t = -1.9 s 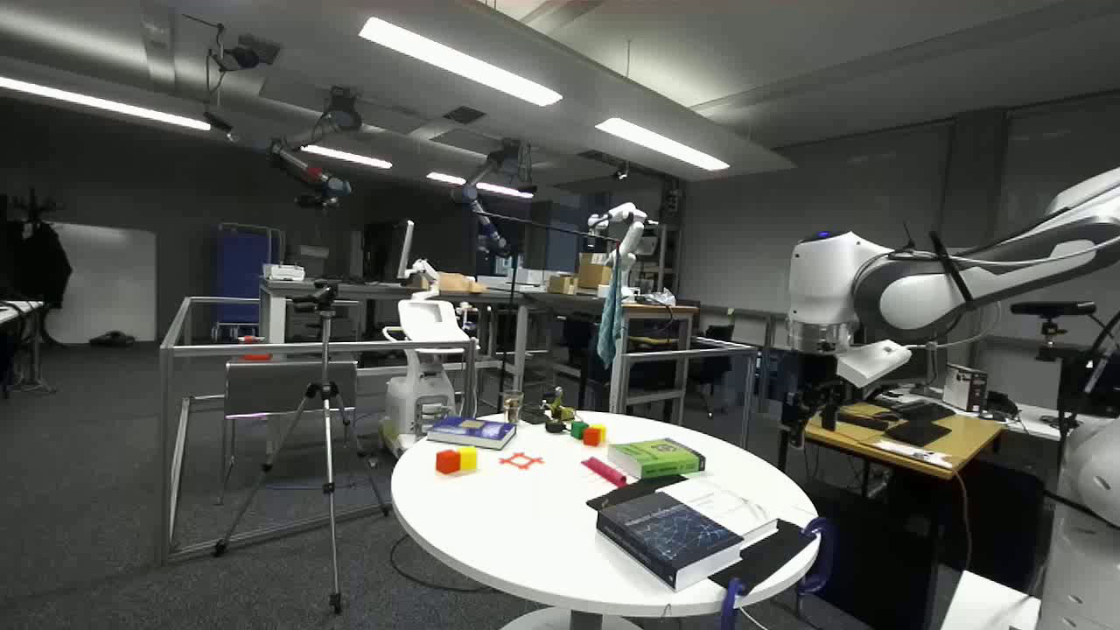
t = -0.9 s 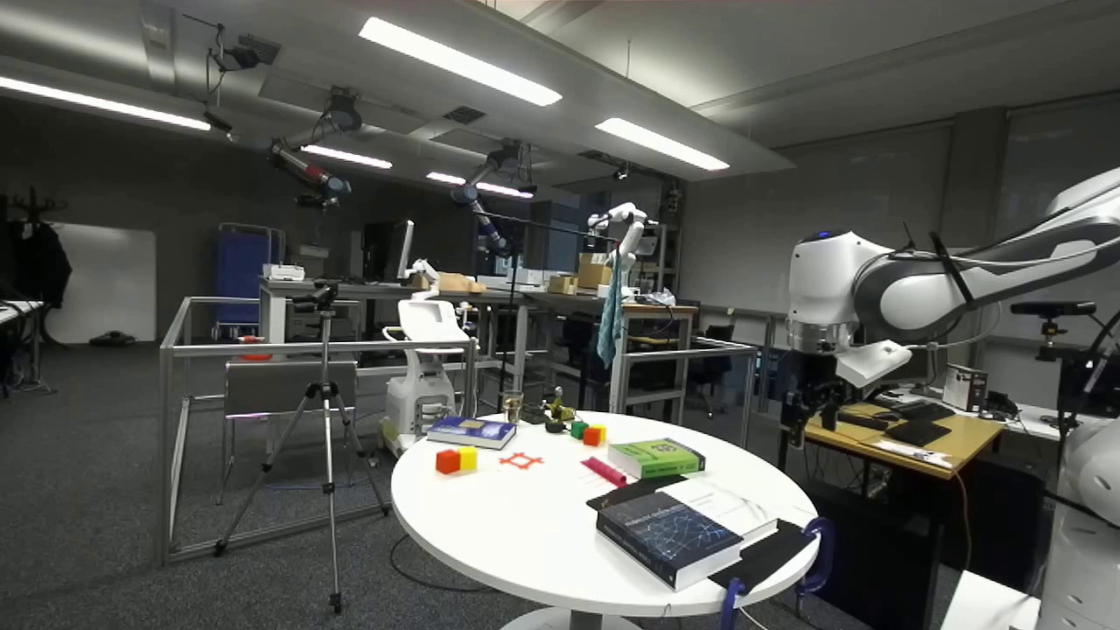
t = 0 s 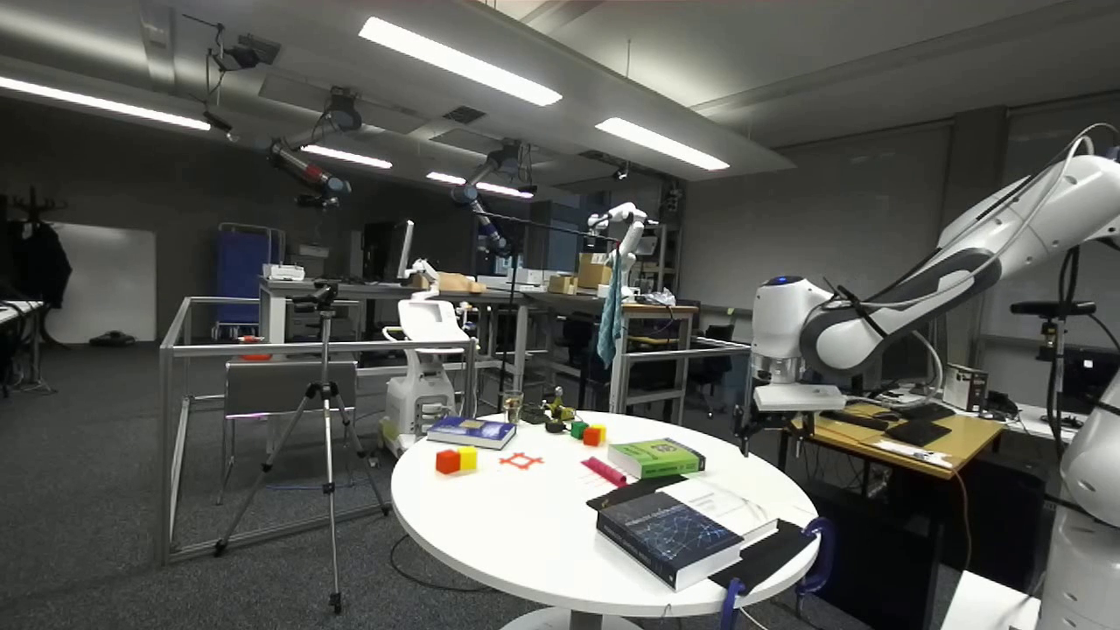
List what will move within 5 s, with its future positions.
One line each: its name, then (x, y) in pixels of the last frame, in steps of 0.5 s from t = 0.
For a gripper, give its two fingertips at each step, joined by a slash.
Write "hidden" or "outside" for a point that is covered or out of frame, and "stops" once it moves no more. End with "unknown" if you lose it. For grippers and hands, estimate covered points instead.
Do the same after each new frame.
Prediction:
gripper: (790, 454)/(745, 454) (768, 456)/(725, 448) (734, 463)/(698, 448) (719, 474)/(687, 457) (725, 491)/(693, 474) (726, 494)/(695, 477) (722, 505)/(693, 484) (717, 514)/(688, 491) (707, 504)/(679, 482) stops

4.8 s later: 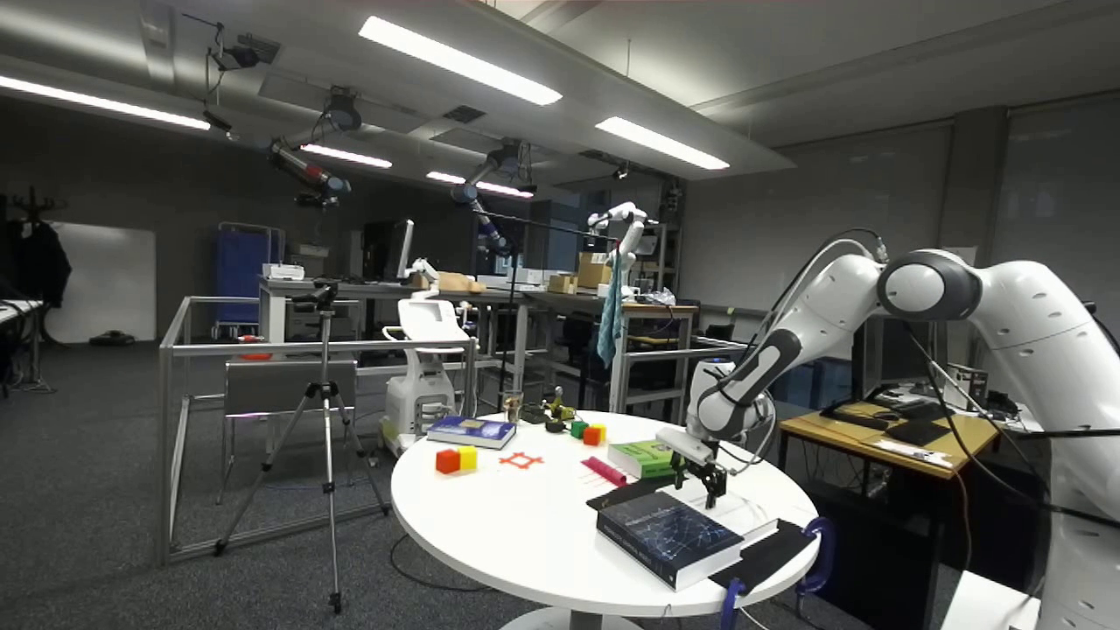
gripper: (707, 507)/(679, 488) (710, 513)/(683, 494) (714, 519)/(686, 500) (711, 521)/(683, 502) (708, 526)/(679, 507) (706, 531)/(676, 512) (704, 526)/(675, 508) (709, 523)/(680, 505) (715, 520)/(687, 502) (725, 517)/(697, 500) (736, 511)/(707, 496)

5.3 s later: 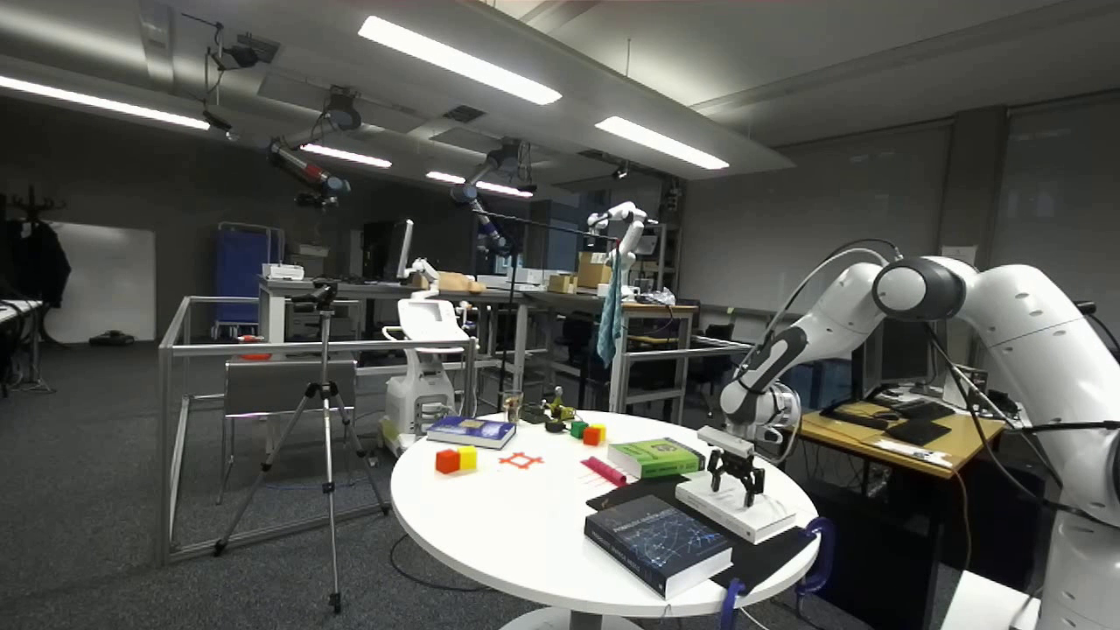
white book: (735, 506) (735, 506) (735, 506) (735, 506) (735, 506) (738, 504) (746, 503) (757, 501) (765, 497) stops
gripper: (746, 506)/(716, 491) (742, 506)/(712, 491) (727, 511)/(695, 496) (725, 518)/(694, 503) (732, 527)/(701, 511) (734, 522)/(705, 506) (739, 513)/(712, 498) (750, 510)/(723, 495) (757, 507)/(731, 491) (761, 500)/(738, 484) (764, 498)/(742, 482)

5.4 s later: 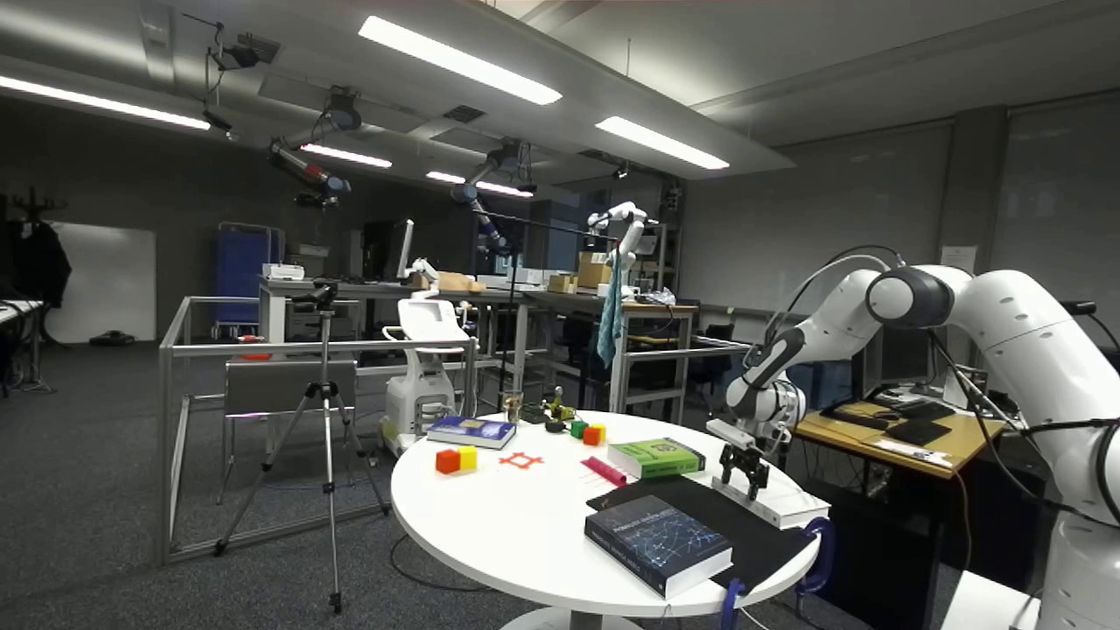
white book: (770, 497) (770, 497) (772, 497) (779, 497) (789, 496) (794, 495) stops
gripper: (750, 500)/(726, 483) (748, 507)/(724, 491) (758, 513)/(734, 497) (764, 509)/(741, 493) (772, 507)/(751, 490) (775, 506)/(755, 490) (775, 506)/(757, 489) (778, 505)/(760, 489) (779, 504)/(763, 489) (773, 495)/(757, 479) (769, 462)/(753, 445)

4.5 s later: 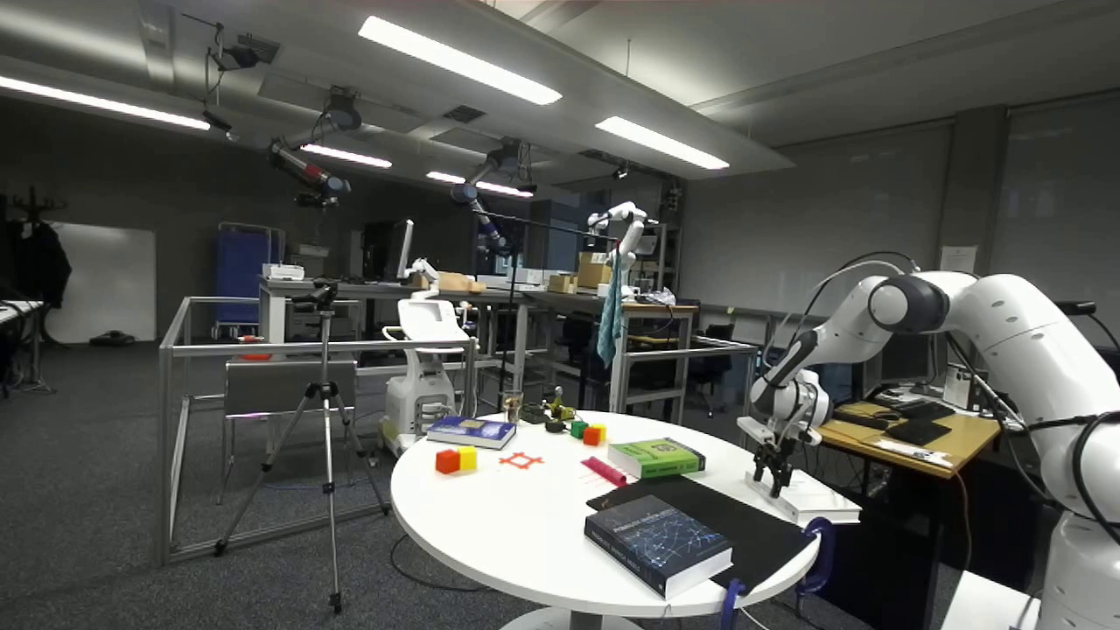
gripper: (774, 497)/(758, 481) (768, 464)/(752, 447) (814, 444)/(795, 427) (880, 434)/(864, 418) (916, 443)/(900, 428) (909, 451)/(882, 433) (904, 449)/(870, 430) (904, 451)/(867, 432) (906, 441)/(872, 421) stops

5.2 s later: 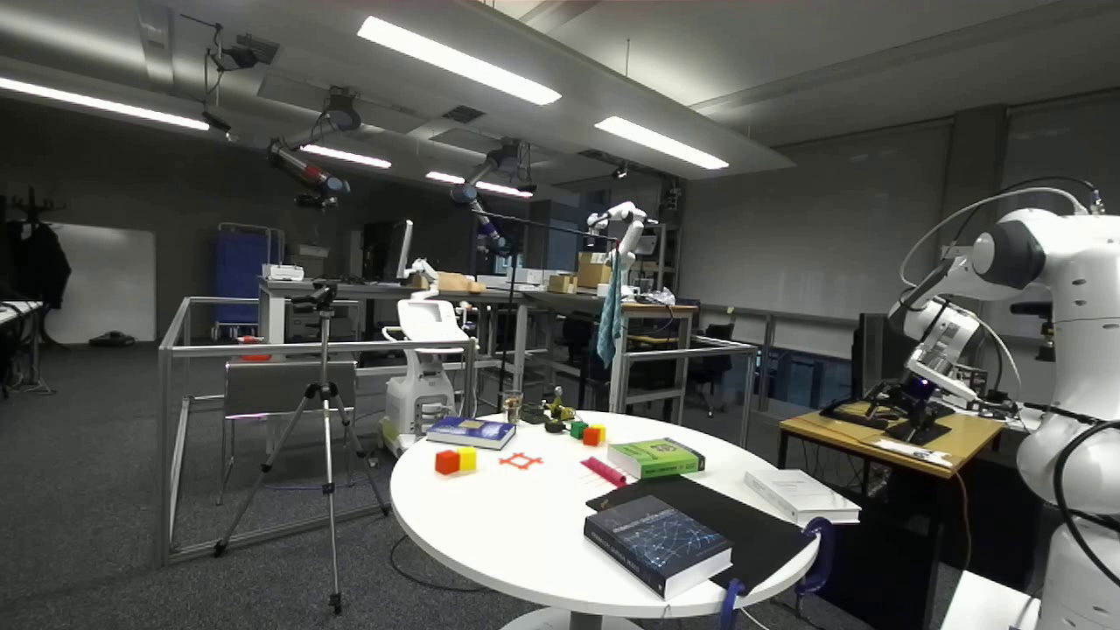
gripper: (905, 440)/(871, 421) (905, 440)/(871, 421) (908, 441)/(873, 422) (916, 443)/(882, 424) (909, 449)/(878, 429) (908, 465)/(879, 444) (892, 481)/(866, 459) (874, 491)/(848, 470) (873, 495)/(846, 472) (873, 496)/(845, 473) (865, 499)/(840, 473)

